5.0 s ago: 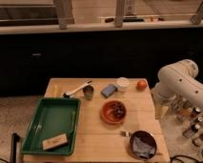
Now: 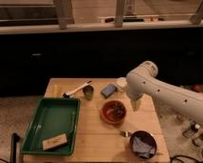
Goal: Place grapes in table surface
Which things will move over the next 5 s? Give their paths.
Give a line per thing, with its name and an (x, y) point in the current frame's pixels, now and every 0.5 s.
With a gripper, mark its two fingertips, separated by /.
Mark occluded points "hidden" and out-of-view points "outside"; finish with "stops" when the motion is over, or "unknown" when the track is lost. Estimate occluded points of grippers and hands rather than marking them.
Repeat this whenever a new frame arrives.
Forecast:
robot's right gripper: (135, 111)/(123, 92) (133, 111)/(120, 92) (131, 110)/(118, 92) (130, 110)/(116, 93) (129, 109)/(116, 92) (130, 109)/(116, 92) (130, 110)/(117, 93) (131, 110)/(118, 94) (131, 112)/(118, 96) (130, 114)/(117, 98) (130, 114)/(116, 99)

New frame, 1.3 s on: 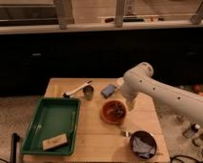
robot's right gripper: (130, 110)/(117, 93) (129, 109)/(116, 92) (129, 109)/(116, 92) (130, 110)/(117, 93) (131, 110)/(117, 94) (131, 111)/(118, 95) (130, 113)/(117, 97) (130, 115)/(117, 99) (129, 114)/(115, 99) (126, 115)/(111, 101) (119, 113)/(113, 108)

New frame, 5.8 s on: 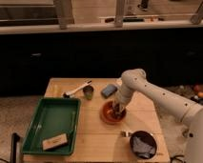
bunch of dark purple grapes: (117, 110) (118, 111) (119, 109) (121, 108) (121, 108) (127, 107) (133, 107) (137, 108) (137, 109) (137, 110) (137, 111)
robot's right gripper: (117, 111)/(116, 110) (117, 110)/(116, 110) (119, 109)/(118, 108) (121, 108)/(120, 107) (121, 107)/(120, 106) (127, 106)/(126, 105) (135, 106)/(134, 105) (138, 107)/(137, 106) (139, 108)/(138, 107) (138, 110)/(137, 109) (138, 111)/(137, 110)

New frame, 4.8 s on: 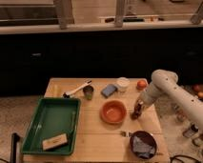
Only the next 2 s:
robot's right gripper: (138, 110)/(137, 109) (138, 111)/(137, 110) (139, 112)/(137, 110) (143, 116)/(134, 105) (146, 119)/(133, 102)

